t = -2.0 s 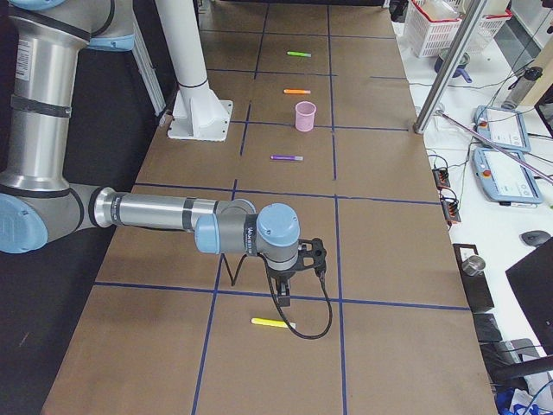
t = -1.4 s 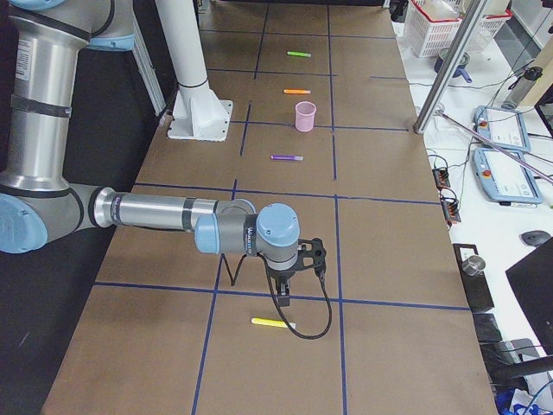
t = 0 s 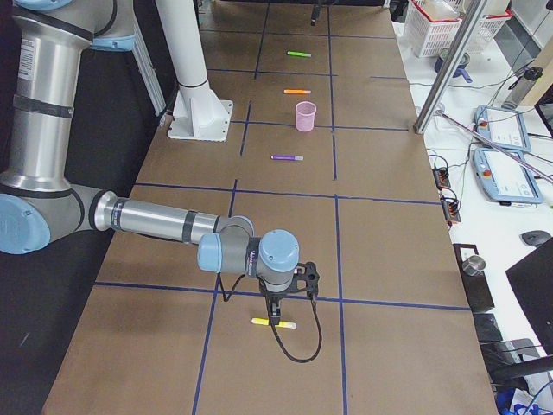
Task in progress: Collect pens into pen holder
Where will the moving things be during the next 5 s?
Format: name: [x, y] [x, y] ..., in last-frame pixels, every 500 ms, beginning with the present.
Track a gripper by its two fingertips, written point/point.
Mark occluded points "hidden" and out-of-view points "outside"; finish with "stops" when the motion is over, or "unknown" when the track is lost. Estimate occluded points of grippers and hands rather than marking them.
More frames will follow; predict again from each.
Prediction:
robot's left gripper: [314, 20]/[311, 27] [316, 28]/[312, 35] [317, 31]/[312, 38] [316, 33]/[312, 40] [316, 33]/[312, 40] [316, 34]/[312, 41] [313, 43]/[309, 50] [311, 51]/[307, 58] [310, 52]/[306, 60] [309, 56]/[307, 60] [309, 58]/[308, 59]
robot's right gripper: [272, 287]/[273, 318] [279, 301]/[281, 331] [281, 299]/[282, 329] [281, 308]/[282, 337] [285, 305]/[285, 333] stops

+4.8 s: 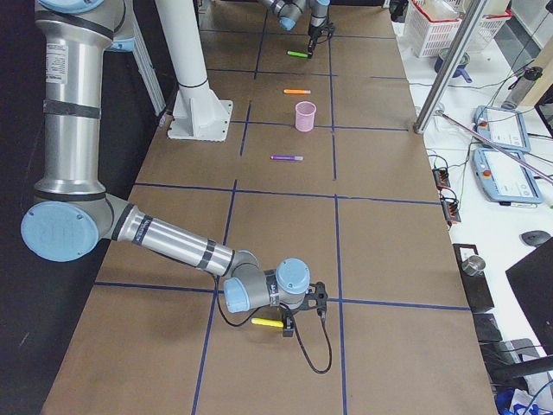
green pen: [300, 54] [305, 52] [310, 50] [323, 51] [337, 51] [332, 69] [325, 88] [319, 94] [314, 100] [310, 105] [308, 110]
robot's left gripper: [309, 58]/[308, 59] [310, 58]/[309, 59] [320, 53]/[319, 54] [340, 48]/[339, 49] [351, 50]/[350, 51] [348, 68]/[348, 69] [339, 82]/[338, 82] [330, 91]/[329, 92] [323, 97]/[322, 97] [321, 98]/[320, 99] [322, 95]/[318, 97]

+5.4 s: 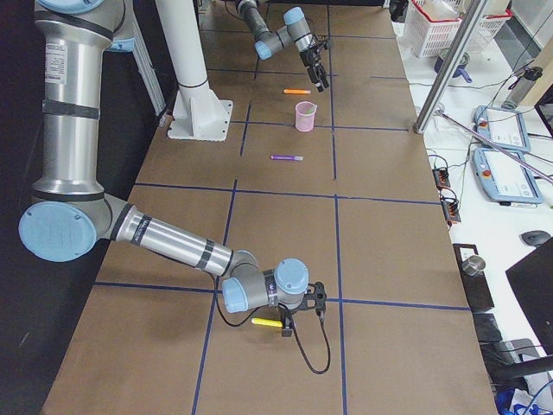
yellow pen: [273, 323] [273, 323] [273, 323] [274, 322] [278, 318] [297, 288] [318, 256] [339, 225] [342, 189] [343, 154] [344, 118]
robot's left gripper: [328, 87]/[324, 92] [337, 73]/[335, 77] [334, 66]/[335, 71] [332, 63]/[334, 71] [332, 62]/[334, 70] [327, 62]/[328, 70] [315, 71]/[314, 81] [306, 83]/[303, 93] stops
robot's right gripper: [285, 300]/[286, 328] [284, 300]/[285, 328] [279, 306]/[279, 330] [277, 313]/[276, 328] [281, 315]/[281, 320] [296, 300]/[296, 305] [320, 262]/[321, 267] [342, 221]/[344, 225] [352, 196]/[354, 201] [349, 165]/[351, 169] [346, 115]/[349, 119]

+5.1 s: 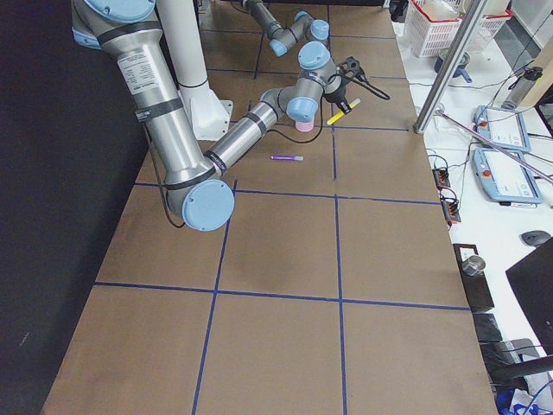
yellow pen: [344, 112] [336, 103] [329, 95] [321, 91] [315, 98] [311, 106] [307, 115] hidden hidden hidden hidden
orange pen: hidden hidden hidden [297, 92] [297, 92] [297, 92] [297, 92] hidden hidden hidden [314, 75]
robot's left gripper: [306, 85]/[304, 95] [306, 85]/[303, 95] [306, 85]/[303, 95] [306, 85]/[303, 95] [306, 85]/[303, 95] [306, 86]/[303, 96] [306, 86]/[303, 96] [306, 87]/[303, 96] [305, 92]/[304, 94] [310, 87]/[310, 89] [322, 76]/[321, 78]
robot's right gripper: [345, 109]/[347, 112] [340, 90]/[342, 93] [335, 82]/[336, 85] [322, 89]/[323, 92] [315, 97]/[316, 100] [313, 98]/[316, 103] [312, 91]/[319, 104] [323, 89]/[330, 104] [334, 104]/[341, 120] [329, 119]/[334, 136] [315, 129]/[319, 145]

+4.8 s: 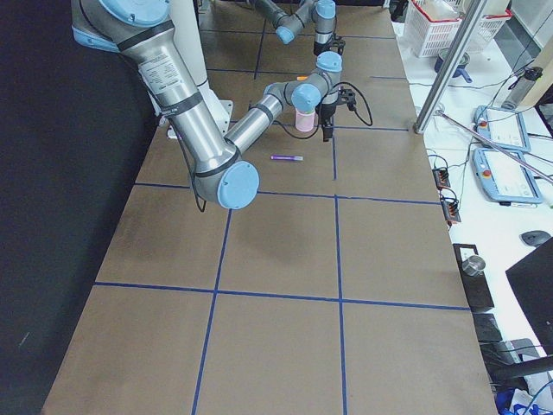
orange pen: [310, 77] [318, 73] [326, 70] [333, 68] [337, 68] [339, 71] [335, 79] [330, 86] hidden hidden hidden
robot's left gripper: [317, 80]/[317, 82] [325, 74]/[325, 76] [334, 70]/[334, 71] [342, 66]/[342, 68] [345, 63]/[345, 64] [348, 67]/[348, 68] [344, 73]/[344, 74] [336, 81]/[336, 82] [326, 89]/[326, 90] [317, 96]/[317, 97] [313, 99]/[313, 100]
robot's right gripper: [322, 125]/[326, 141] [310, 136]/[313, 152] [306, 143]/[306, 158] [303, 145]/[302, 160] [302, 150]/[300, 165] [302, 147]/[300, 163] stops

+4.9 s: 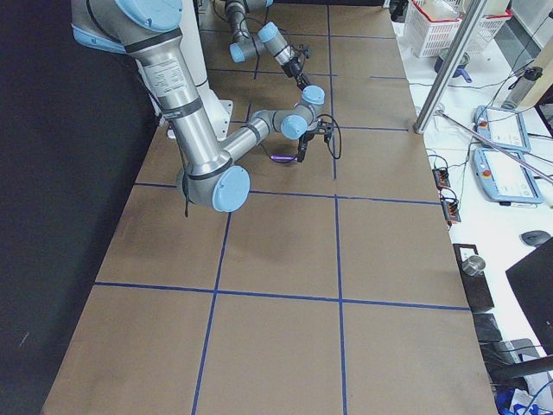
purple pen: [287, 157] [287, 157] [287, 157] [287, 157] [287, 157] [287, 157] [287, 156] [291, 154] [300, 147] [314, 136] [321, 131]
robot's left gripper: [314, 98]/[313, 100] [313, 97]/[312, 101] [313, 92]/[311, 98] [320, 84]/[319, 90] [330, 64]/[331, 70] [335, 54]/[337, 60] [342, 34]/[344, 40] [343, 24]/[345, 30] [343, 17]/[343, 25] [345, 1]/[343, 11] outside/[339, 3]
robot's right gripper: [302, 146]/[299, 161] [302, 146]/[300, 162] [302, 146]/[300, 161] [302, 147]/[299, 162] [301, 151]/[299, 162] [300, 154]/[300, 159] [300, 156]/[300, 159] [304, 156]/[304, 158] [313, 148]/[313, 151] [325, 139]/[325, 141] [341, 117]/[341, 120]

